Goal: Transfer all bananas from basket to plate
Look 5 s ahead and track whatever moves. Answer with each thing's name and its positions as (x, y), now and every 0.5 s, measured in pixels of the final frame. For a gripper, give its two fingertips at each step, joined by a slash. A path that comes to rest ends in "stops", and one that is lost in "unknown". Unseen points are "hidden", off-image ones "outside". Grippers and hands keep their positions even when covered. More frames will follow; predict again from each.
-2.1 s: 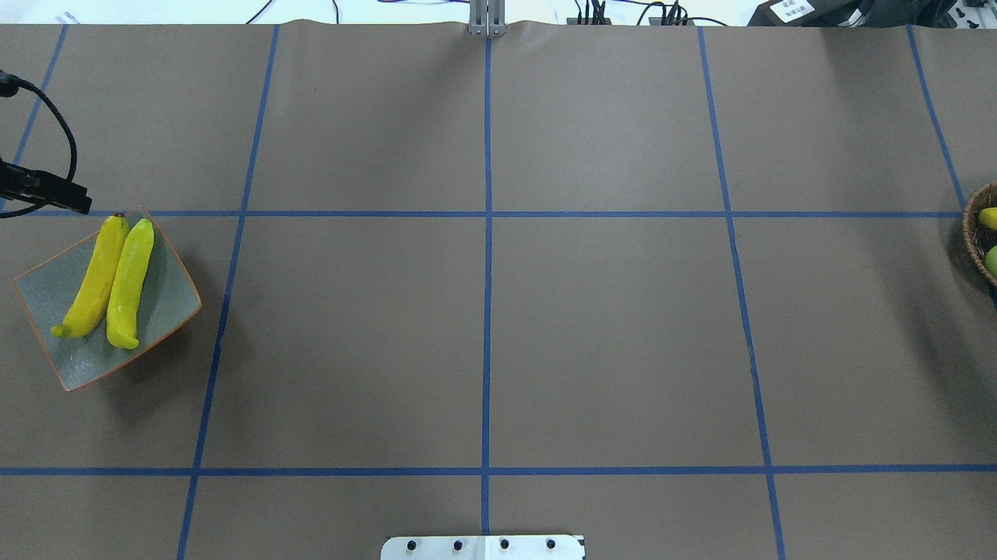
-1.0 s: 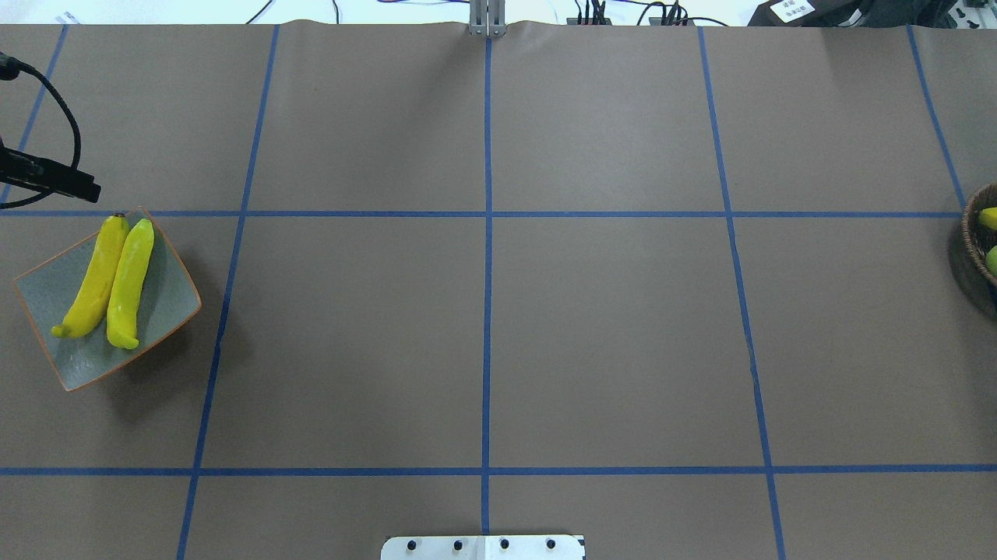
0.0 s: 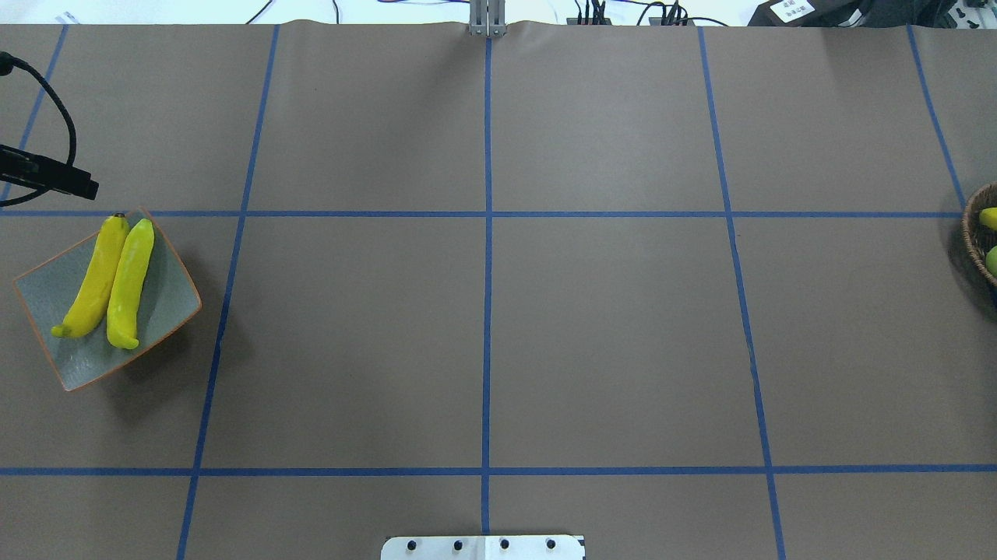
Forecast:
yellow banana: hidden hidden hidden hidden hidden hidden hidden hidden (972, 51) (839, 73) (720, 99)
robot's left gripper: (24, 175)/(93, 192) (23, 176)/(92, 192) (23, 176)/(92, 192) (24, 176)/(93, 192) (24, 176)/(93, 192) (23, 176)/(92, 192) (23, 176)/(92, 193) (31, 182)/(99, 197) (49, 170)/(115, 186) (147, 130)/(213, 131) (301, 145)/(357, 135)
robot's right gripper: outside outside outside outside outside outside outside outside (935, 82)/(959, 72) (797, 78)/(825, 79) (686, 91)/(712, 102)

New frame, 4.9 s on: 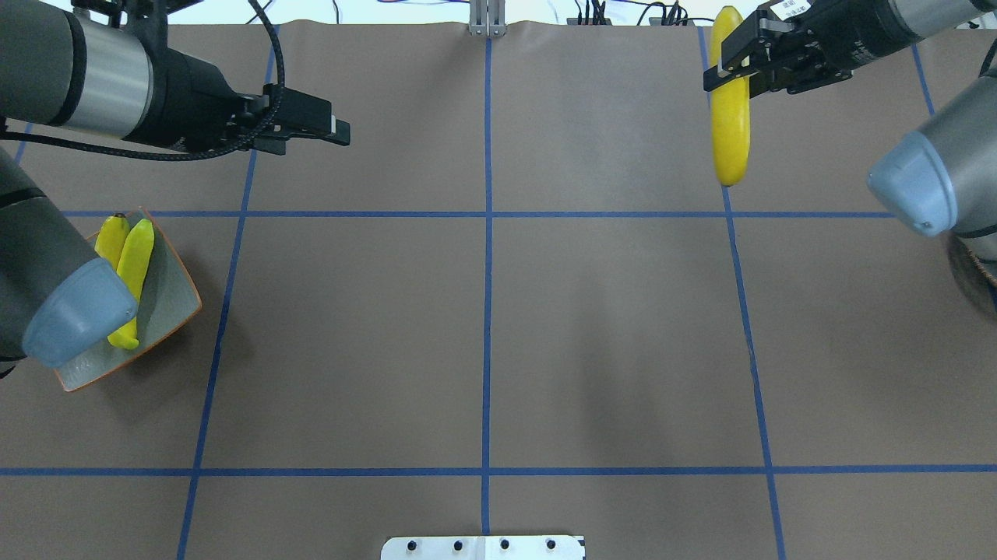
yellow banana: (729, 96) (652, 121) (576, 144) (550, 159) (524, 174) (507, 186) (508, 192) (504, 201) (493, 214) (481, 226) (361, 236)
robot's left gripper: (288, 144)/(346, 136) (371, 157)/(422, 145) (429, 181)/(478, 175) (454, 197)/(502, 194) (465, 216)/(514, 217) (479, 236)/(525, 240) (503, 249)/(531, 252) (506, 254)/(531, 257) (504, 255)/(525, 258) (484, 259)/(505, 262) (364, 271)/(381, 272)
robot's right gripper: (695, 89)/(722, 99) (622, 101)/(647, 119) (548, 119)/(573, 144) (496, 147)/(521, 175) (484, 154)/(510, 183) (483, 150)/(509, 179) (483, 149)/(509, 178) (483, 143)/(510, 172) (484, 117)/(535, 169) (535, 86)/(585, 137) (622, 78)/(680, 109)

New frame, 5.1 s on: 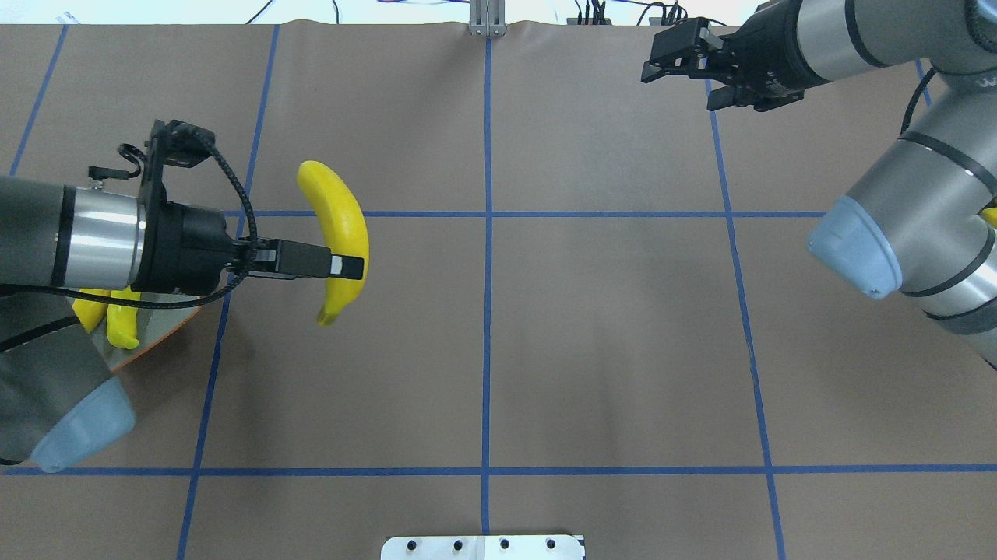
yellow banana: (341, 238) (188, 218) (89, 222) (12, 233) (13, 236) (23, 238) (32, 249) (49, 265) (64, 274) stops
robot's left gripper: (341, 267)/(358, 267) (198, 239)/(216, 236) (76, 250)/(97, 250) (7, 253)/(34, 260) (3, 259)/(29, 268) (26, 269)/(52, 277) (30, 283)/(55, 292) (28, 292)/(66, 306) (18, 281)/(72, 305) (28, 261)/(83, 288) (32, 232)/(86, 258)
robot's right gripper: (640, 79)/(698, 106) (775, 94)/(831, 101) (909, 107)/(961, 100) (965, 119)/outside (995, 125)/outside outside outside outside outside outside outside

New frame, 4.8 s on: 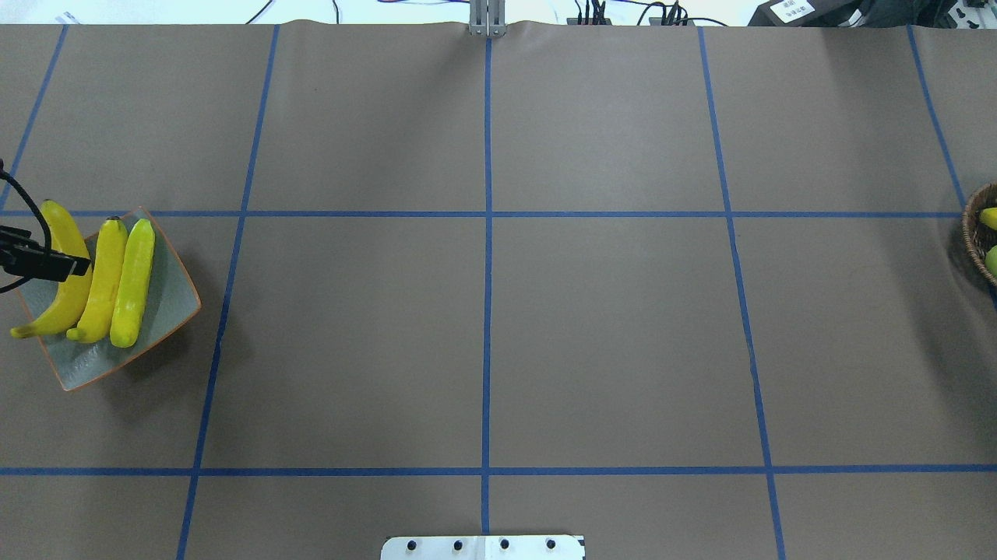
yellow banana: (991, 218) (991, 218) (991, 218) (991, 218) (991, 218) (991, 218) (991, 218) (989, 203) (983, 141) (976, 72) (929, 33)
robot's left gripper: (31, 241)/(85, 267) (35, 227)/(88, 253) (37, 224)/(90, 251) (36, 223)/(90, 250) (36, 223)/(89, 250) (36, 223)/(89, 250) (35, 223)/(89, 250) (34, 223)/(87, 251) (33, 224)/(87, 251) (58, 207)/(112, 230) (166, 165)/(218, 170)
robot's right gripper: outside outside outside outside outside outside outside outside outside outside (951, 89)/(970, 78)

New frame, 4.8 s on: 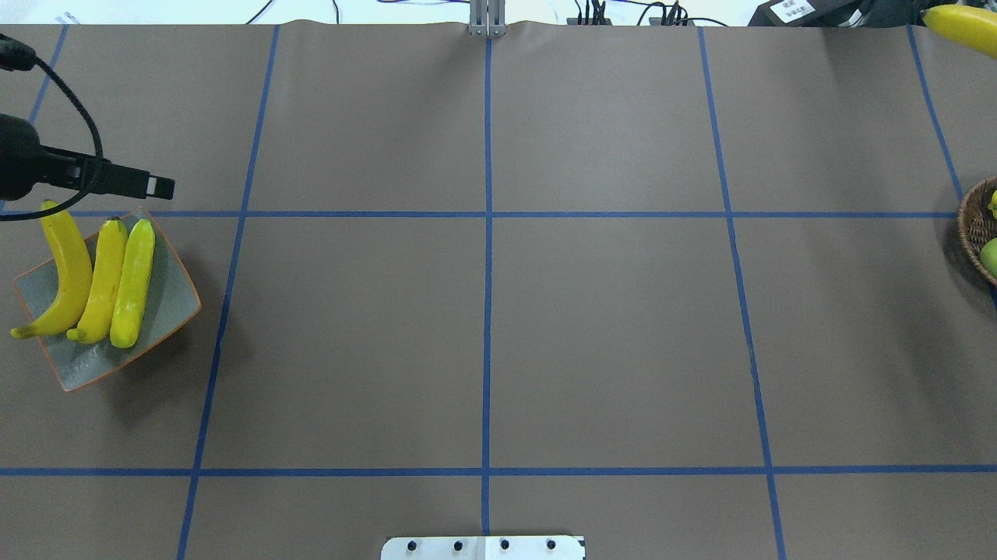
yellow banana: (972, 30) (861, 38) (750, 47) (647, 66) (552, 93) (505, 117) (484, 139) (476, 149) (475, 152) (474, 157) (467, 162)
robot's left gripper: (121, 176)/(174, 189) (242, 167)/(296, 158) (329, 157)/(384, 117) (396, 151)/(452, 102) (417, 138)/(472, 84) (424, 130)/(476, 70) (429, 116)/(478, 51) (431, 112)/(479, 47) (460, 112)/(492, 70) (473, 108)/(493, 82) (469, 112)/(489, 87)
robot's right gripper: (995, 96)/outside (869, 72)/(889, 64) (747, 62)/(769, 60) (623, 95)/(649, 95) (537, 132)/(566, 131) (487, 161)/(517, 160) (467, 182)/(499, 180) (456, 190)/(489, 188) (455, 191)/(488, 188) (454, 192)/(487, 189) (445, 193)/(518, 186)

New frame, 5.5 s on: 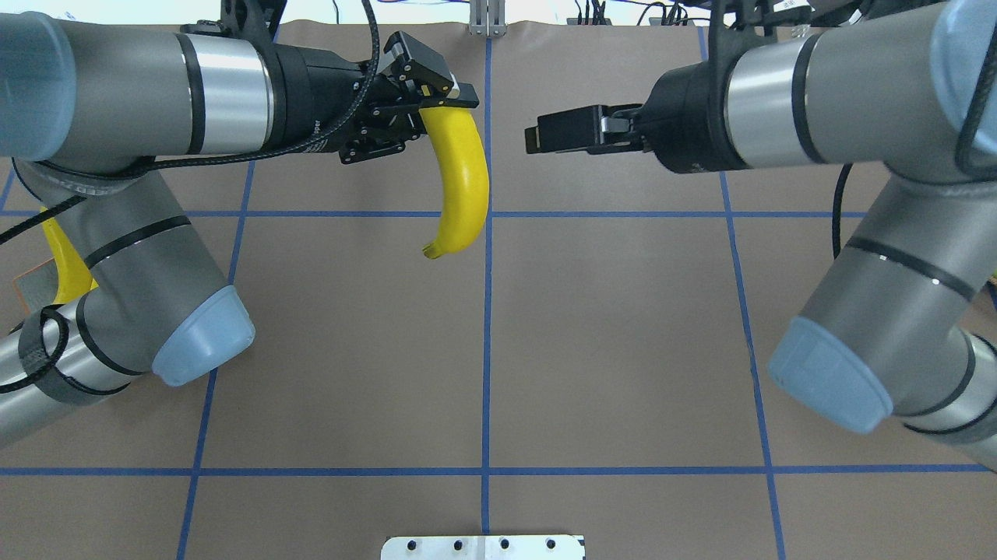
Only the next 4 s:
yellow banana: (460, 166) (375, 180) (244, 194) (143, 197) (77, 224) (84, 254) (90, 283) (109, 285) (109, 285)
robot's left gripper: (451, 122)/(471, 98) (379, 158)/(399, 143) (251, 173)/(271, 167) (164, 170)/(188, 175) (85, 208)/(108, 222) (80, 244)/(101, 260) (105, 259)/(128, 279) (93, 247)/(137, 286) (49, 200)/(100, 236)
robot's right gripper: (522, 142)/(590, 142) (651, 83)/(709, 81) (789, 75)/(839, 58) (903, 97)/(947, 69) (974, 130)/outside (990, 140)/outside (992, 139)/outside (992, 138)/outside outside

